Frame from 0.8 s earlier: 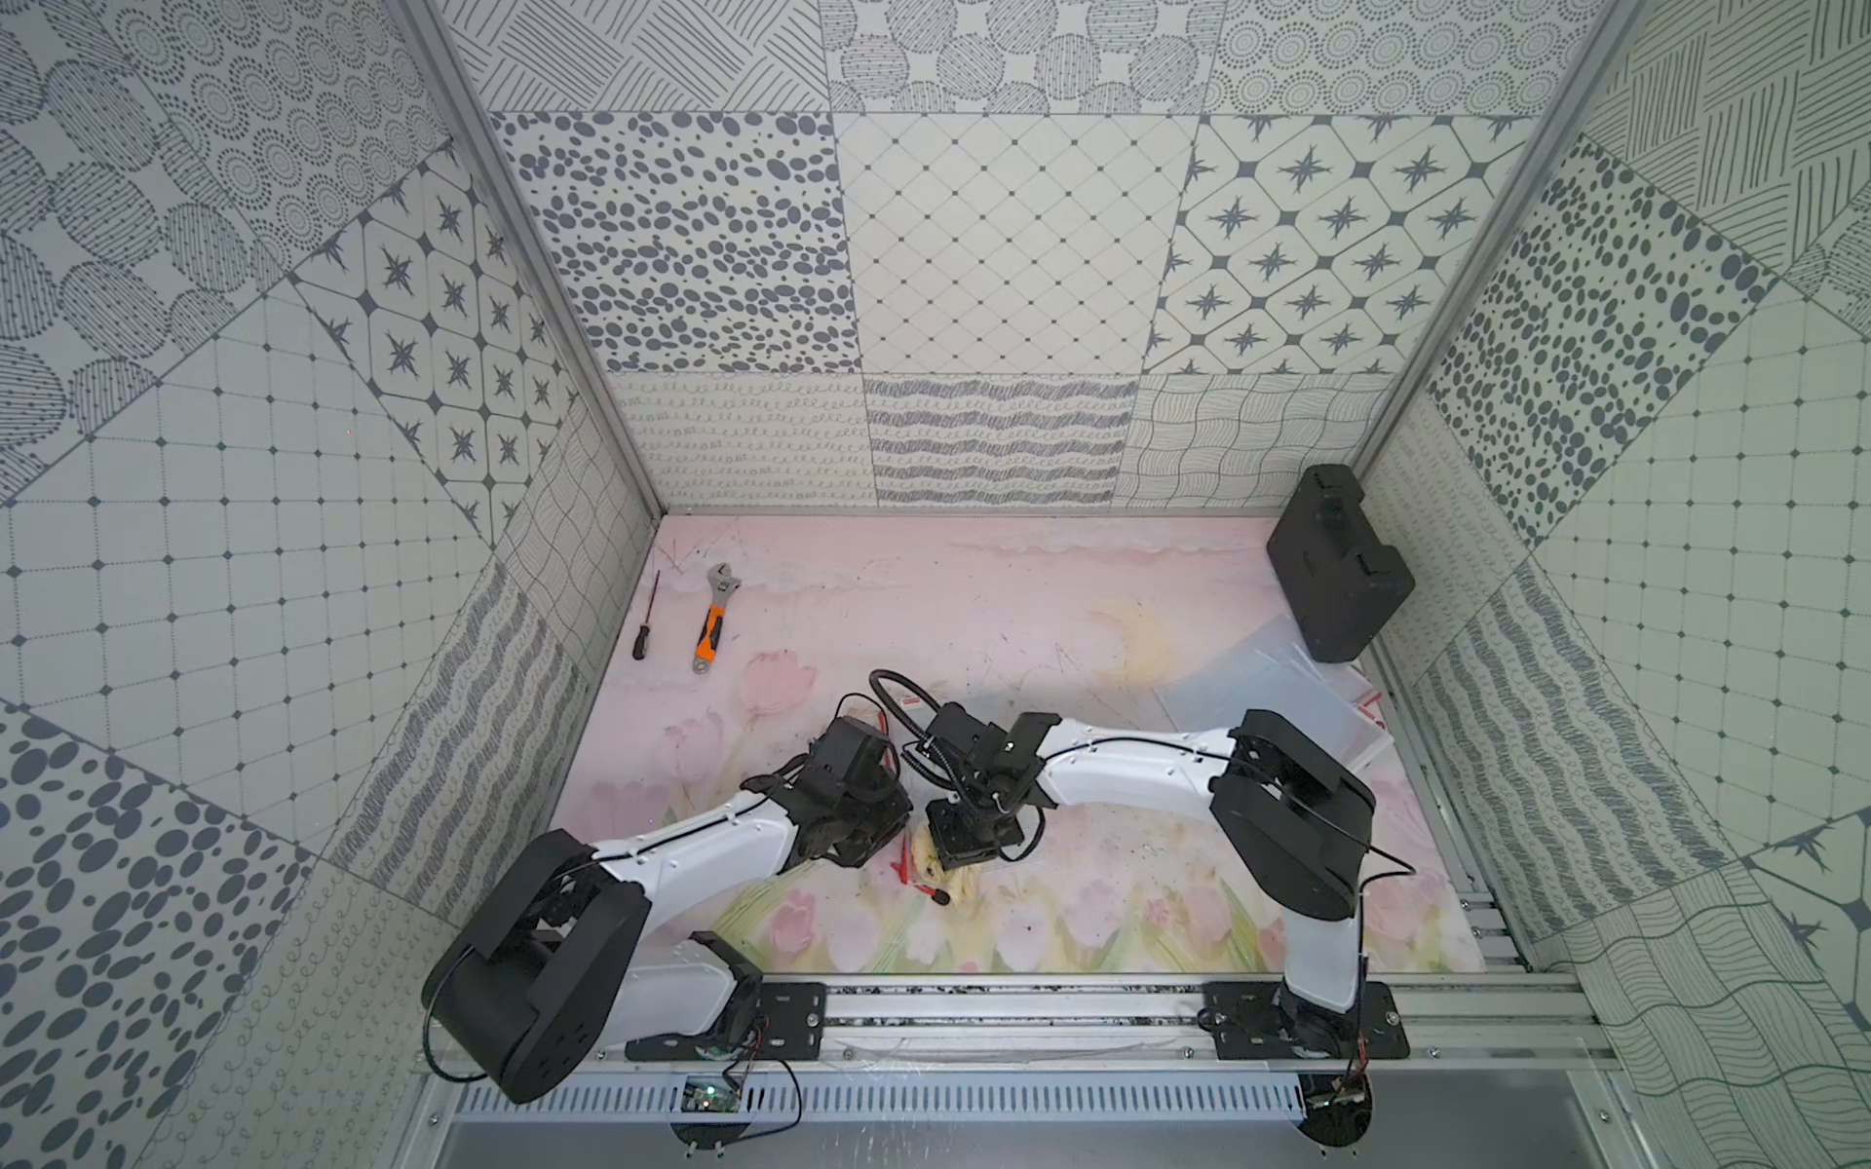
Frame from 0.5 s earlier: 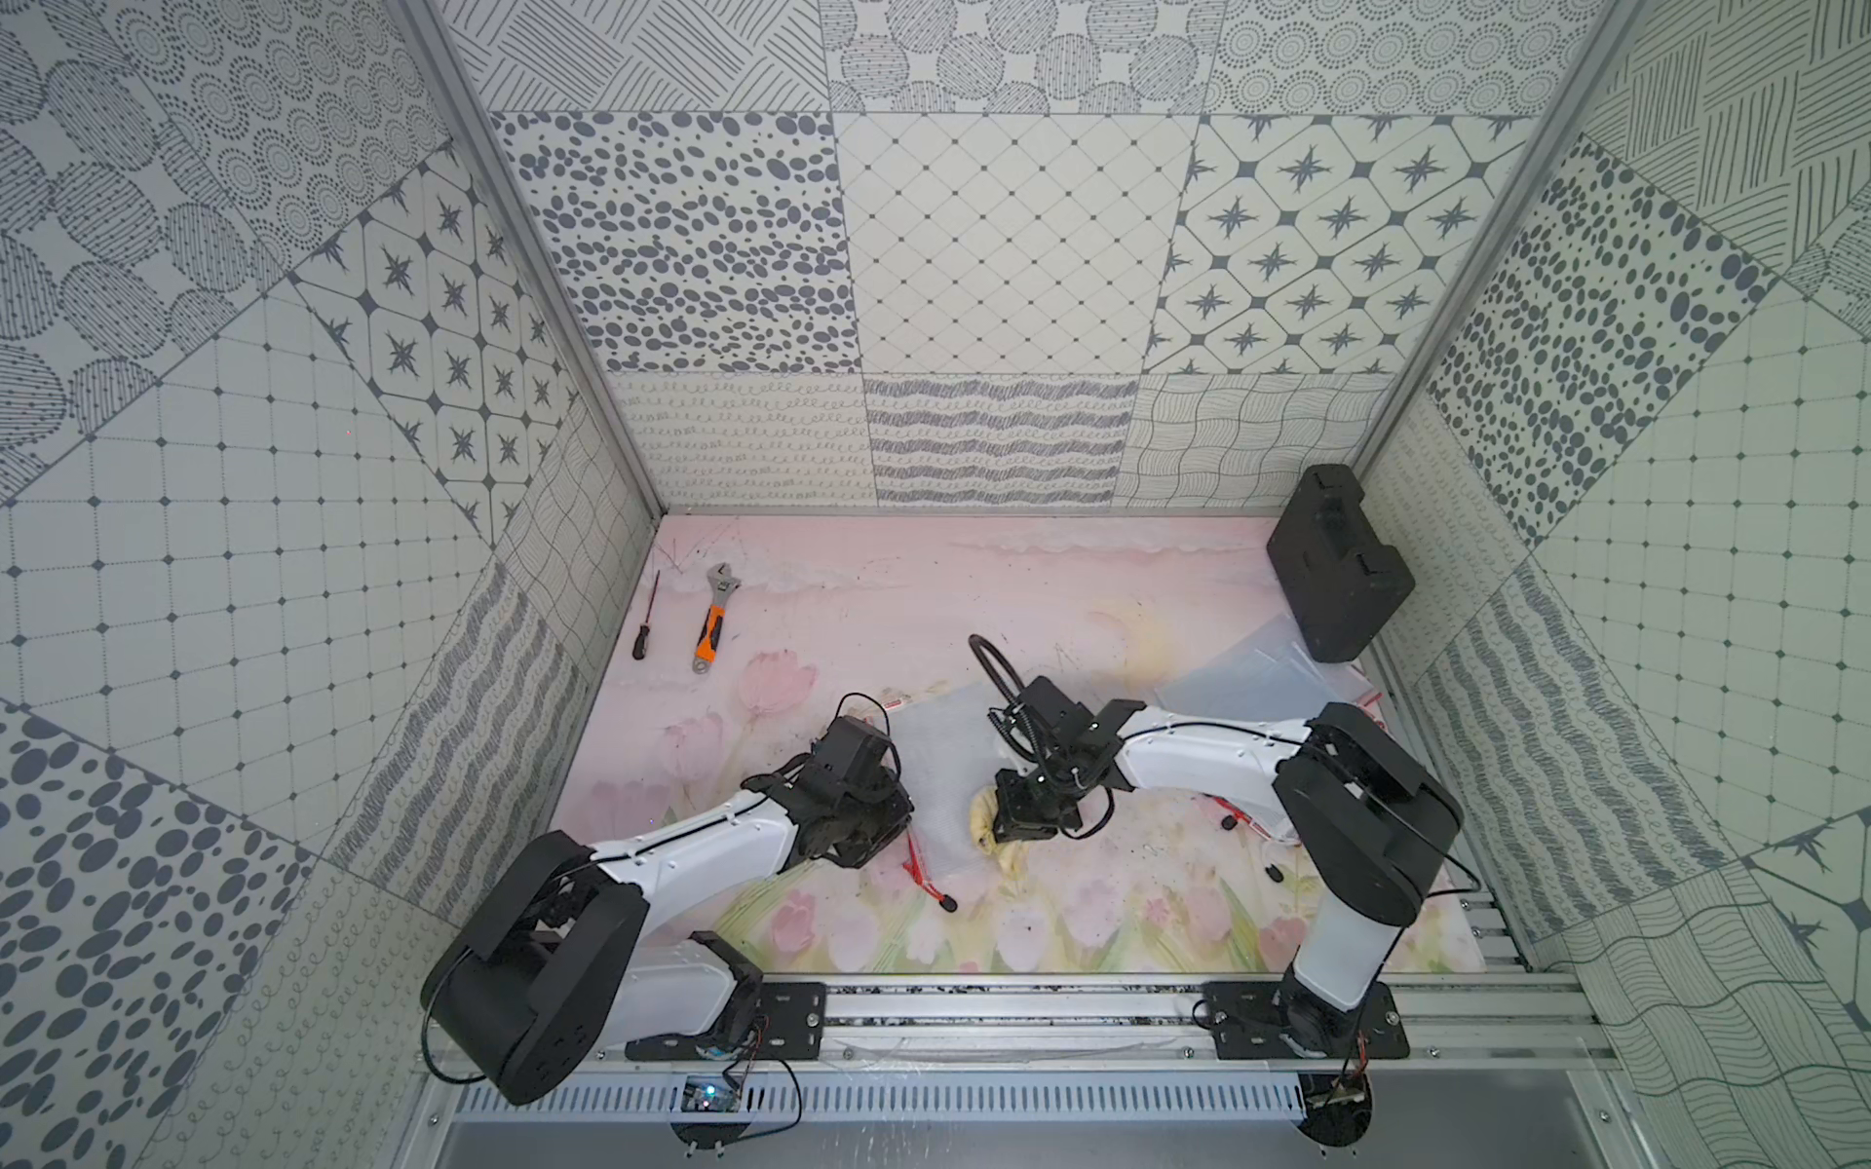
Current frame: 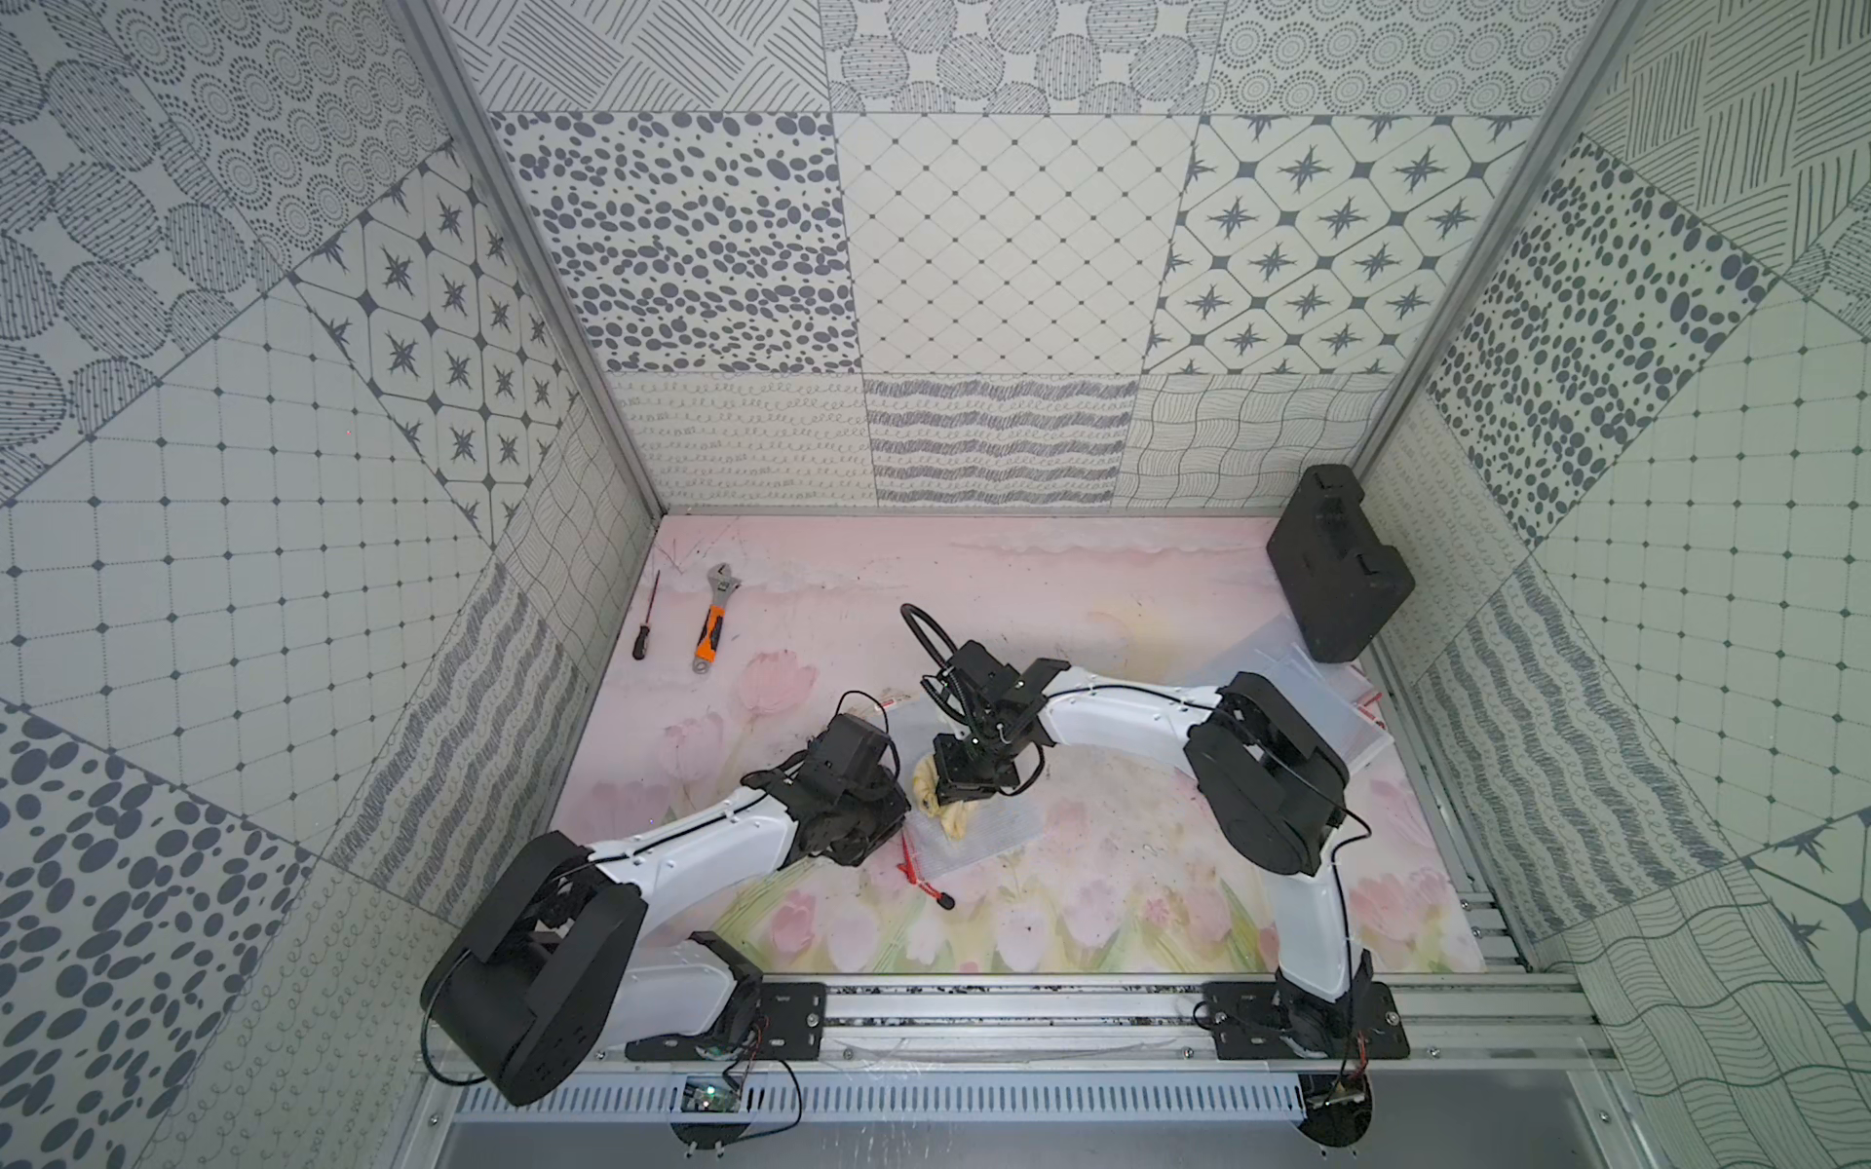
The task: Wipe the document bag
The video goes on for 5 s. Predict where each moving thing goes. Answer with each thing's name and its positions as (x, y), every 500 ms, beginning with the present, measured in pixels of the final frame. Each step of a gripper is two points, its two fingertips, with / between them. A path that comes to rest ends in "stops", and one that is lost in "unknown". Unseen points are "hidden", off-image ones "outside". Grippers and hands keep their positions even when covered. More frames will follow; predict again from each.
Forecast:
translucent document bag with red zipper: (959, 777) (959, 777) (959, 777) (959, 777) (962, 777) (967, 807) (976, 783) (1010, 764) (1191, 683) (1223, 765) (1210, 805)
yellow cloth: (941, 798) (979, 707) (921, 766) (950, 684) hidden (978, 696) (957, 750) (1083, 678) (1291, 620) (1333, 643) (1186, 684)
robot's left gripper: (900, 818)/(900, 818) (901, 816)/(902, 815) (899, 819)/(900, 819) (902, 815)/(902, 815) (903, 815)/(904, 815) (902, 817)/(902, 816) (909, 813)/(910, 813) (912, 786)/(913, 786) (1093, 632)/(1094, 632) (1220, 665)/(1237, 670) (1020, 661)/(1061, 656)
robot's right gripper: (936, 799)/(942, 799) (975, 707)/(980, 709) (889, 771)/(896, 770) (939, 688)/(944, 689) (852, 757)/(857, 758) (1014, 675)/(1017, 678) (918, 789)/(924, 790) (1070, 673)/(1074, 676) (1294, 595)/(1301, 598) (1324, 654)/(1331, 657) (1197, 687)/(1203, 689)

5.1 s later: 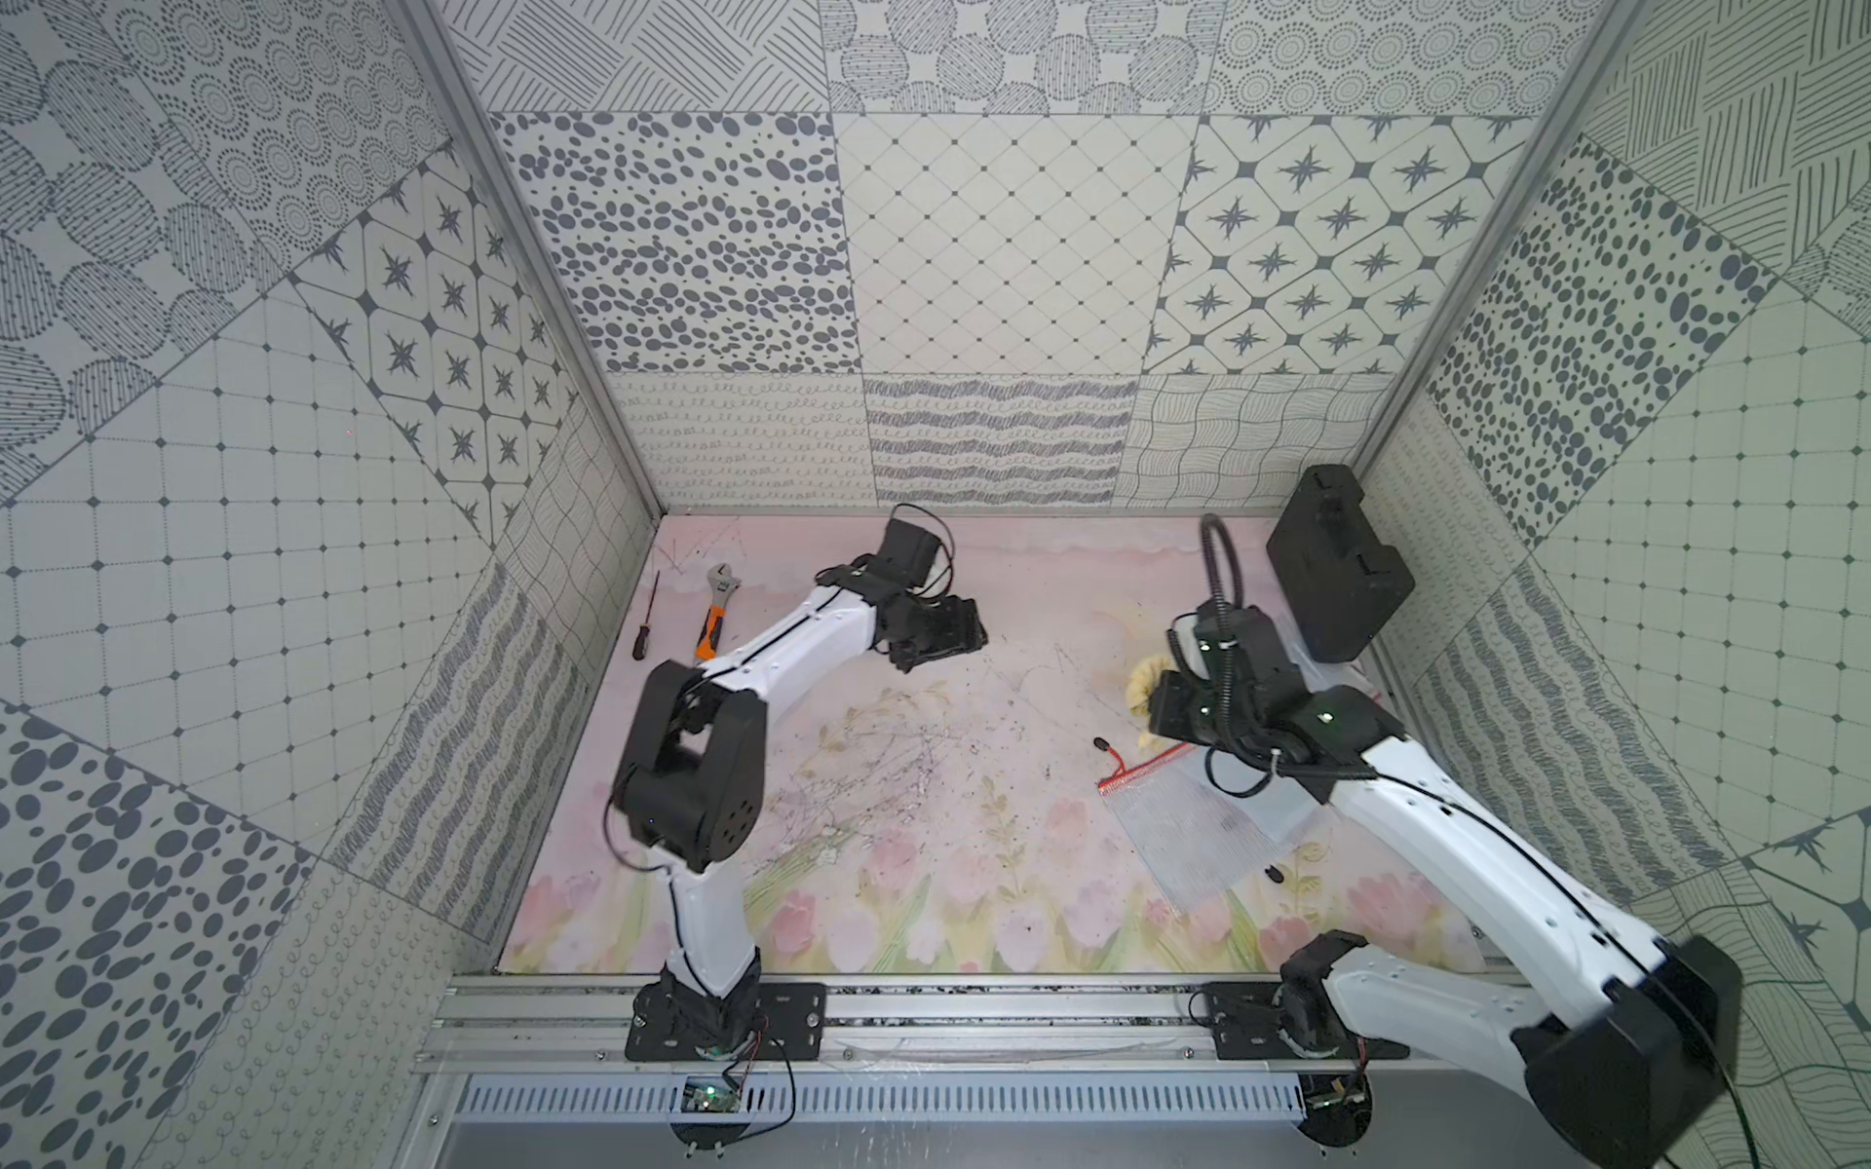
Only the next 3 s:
yellow cloth: (1149, 693) (989, 717) stops
robot's left gripper: (939, 653)/(987, 641) (749, 694)/(822, 662) (730, 692)/(805, 658) (707, 682)/(787, 653) (711, 722)/(784, 711) (720, 710)/(789, 702) (721, 688)/(790, 679)
robot's right gripper: (1141, 702)/(1148, 703) (969, 715)/(987, 713) (946, 671)/(1009, 658) (1072, 703)/(1139, 701) (1223, 697)/(1301, 712) (1218, 666)/(1289, 677) (1210, 660)/(1279, 669)

